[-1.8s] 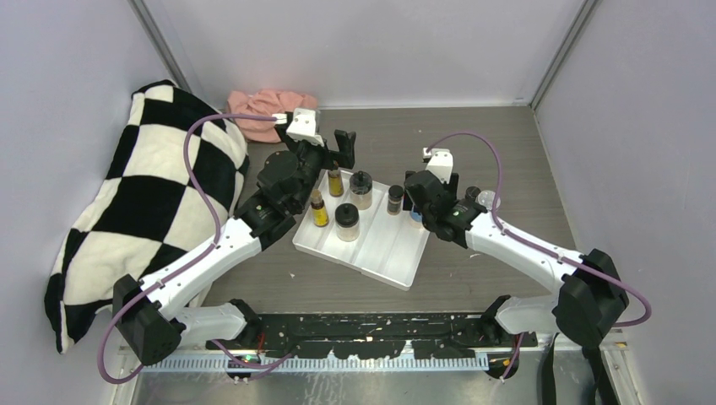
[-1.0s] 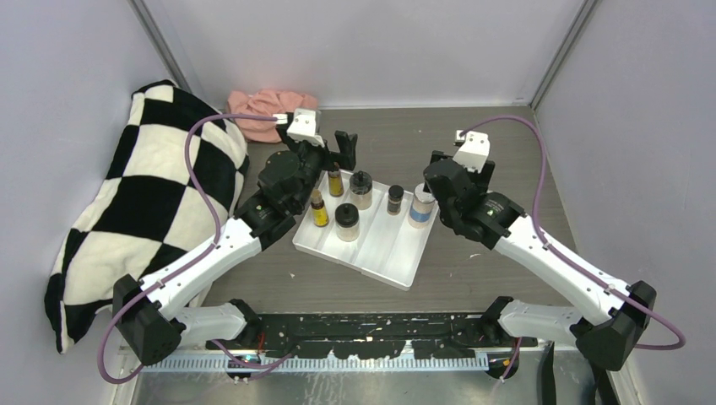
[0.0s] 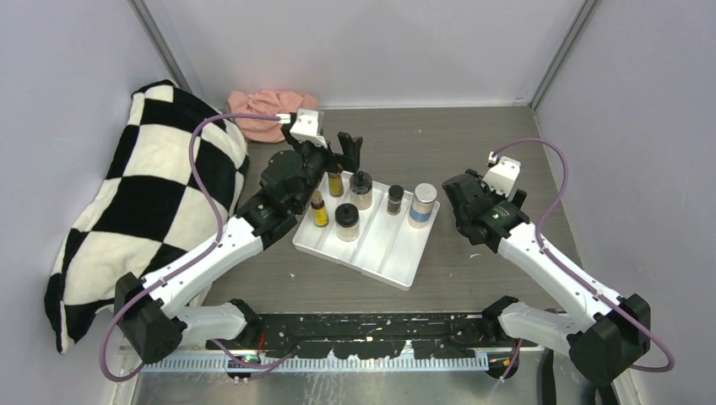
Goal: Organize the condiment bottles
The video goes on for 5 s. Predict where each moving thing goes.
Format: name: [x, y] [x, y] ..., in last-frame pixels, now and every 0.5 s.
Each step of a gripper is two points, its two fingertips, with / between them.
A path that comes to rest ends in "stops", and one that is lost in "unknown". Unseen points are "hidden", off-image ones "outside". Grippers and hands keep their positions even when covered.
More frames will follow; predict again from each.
silver-lidded jar with blue label: hidden hidden hidden [477, 216] [474, 217] [456, 222] [437, 229] [423, 233] [409, 238] [408, 243] [407, 245]
robot's right gripper: [475, 196]/[507, 210] [474, 195]/[504, 210] [477, 195]/[500, 206] [478, 196]/[499, 206] [480, 197]/[502, 207] [461, 200]/[486, 204] [429, 217]/[452, 214] [404, 223]/[426, 216] [399, 229]/[420, 221] stops

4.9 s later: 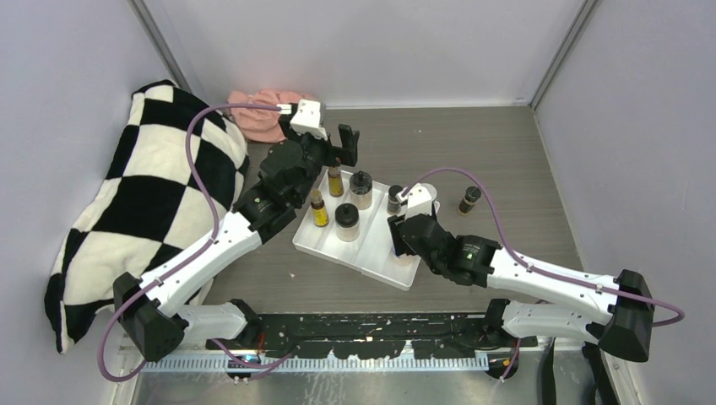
robot's left gripper: [319, 124]/[357, 131] [319, 125]/[357, 132] [319, 125]/[357, 132] [319, 125]/[357, 132] [321, 125]/[359, 133] [334, 130]/[370, 142] stops
robot's right gripper: [395, 232]/[416, 224] [400, 236]/[421, 229] [401, 239]/[425, 232] [393, 230]/[420, 222] [420, 186]/[451, 187] [462, 174]/[488, 184] [459, 178]/[482, 189] [467, 182]/[487, 195] [463, 188]/[481, 199] stops

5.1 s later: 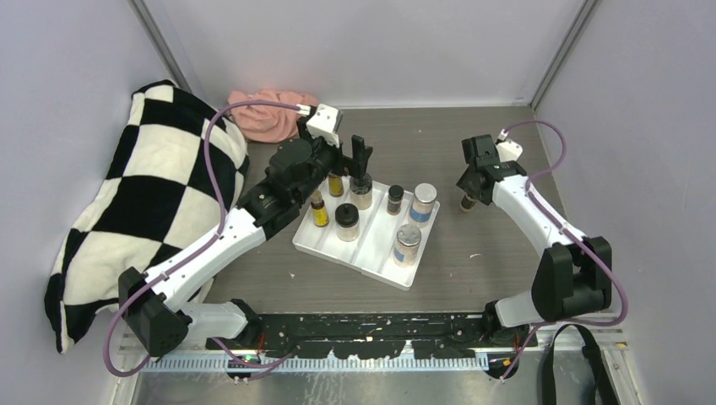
small black-capped spice bottle: [471, 197] [462, 173] [432, 177] hidden hidden hidden [376, 234] stops
robot's left gripper: [335, 134]/[371, 147] [332, 133]/[367, 144] [312, 127]/[351, 131] [298, 117]/[338, 115] [294, 114]/[335, 112] stops
robot's right gripper: [469, 187]/[482, 196] [465, 162]/[481, 170] [432, 170]/[450, 171] [392, 191]/[409, 187] [374, 213]/[390, 206] [371, 228]/[387, 221] [366, 232]/[380, 225] [369, 230]/[384, 224] stops

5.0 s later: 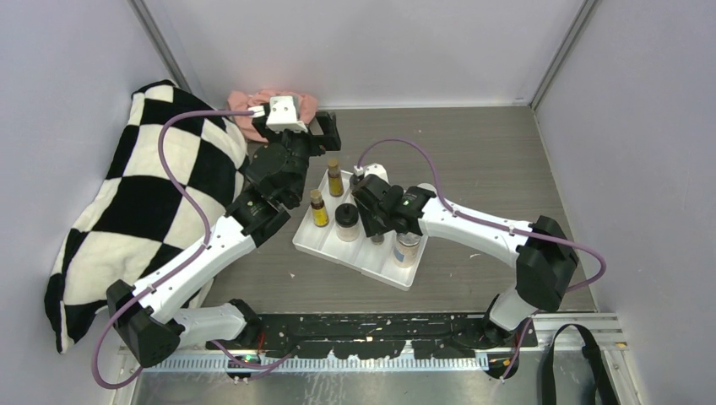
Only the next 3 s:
robot's left gripper: [292, 114]/[333, 112] [292, 114]/[333, 112] [293, 115]/[334, 113] [293, 115]/[334, 113] [283, 80]/[328, 83] [272, 114]/[309, 118] [266, 144]/[298, 144]
robot's right gripper: [369, 227]/[384, 221] [370, 230]/[387, 223] [367, 229]/[389, 221] [361, 213]/[384, 204] [403, 150]/[435, 146] [474, 125]/[511, 134] [473, 135]/[508, 145]

